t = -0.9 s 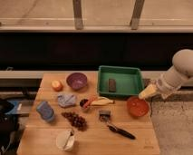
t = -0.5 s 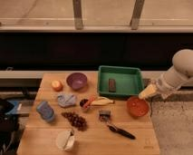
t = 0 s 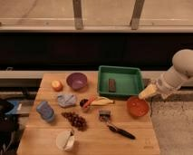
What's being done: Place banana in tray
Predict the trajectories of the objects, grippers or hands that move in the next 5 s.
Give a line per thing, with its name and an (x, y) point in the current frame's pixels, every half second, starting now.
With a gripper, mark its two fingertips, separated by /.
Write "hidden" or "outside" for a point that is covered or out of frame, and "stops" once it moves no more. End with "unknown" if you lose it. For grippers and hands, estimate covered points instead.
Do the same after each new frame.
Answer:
robot's right gripper: (142, 97)/(163, 97) (142, 97)/(163, 97) (142, 97)/(161, 96) (132, 94)/(150, 91) (113, 94)/(129, 87) (111, 95)/(126, 87) (107, 100)/(121, 91) (102, 100)/(115, 90) (102, 101)/(115, 91) (99, 106)/(112, 95) (99, 108)/(112, 98)

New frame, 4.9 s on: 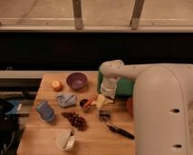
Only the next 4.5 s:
yellow banana: (102, 101) (102, 101) (102, 101) (100, 103) (102, 99) (105, 93) (109, 86) (118, 82) (125, 82) (127, 82)
robot's right gripper: (99, 108)/(112, 98) (98, 106)/(111, 97) (97, 107)/(109, 97) (98, 108)/(106, 102) (102, 105)/(103, 104) (106, 100)/(107, 99) (112, 88)/(113, 88) (123, 83)/(124, 83) (131, 84)/(132, 84) (127, 83)/(135, 85)

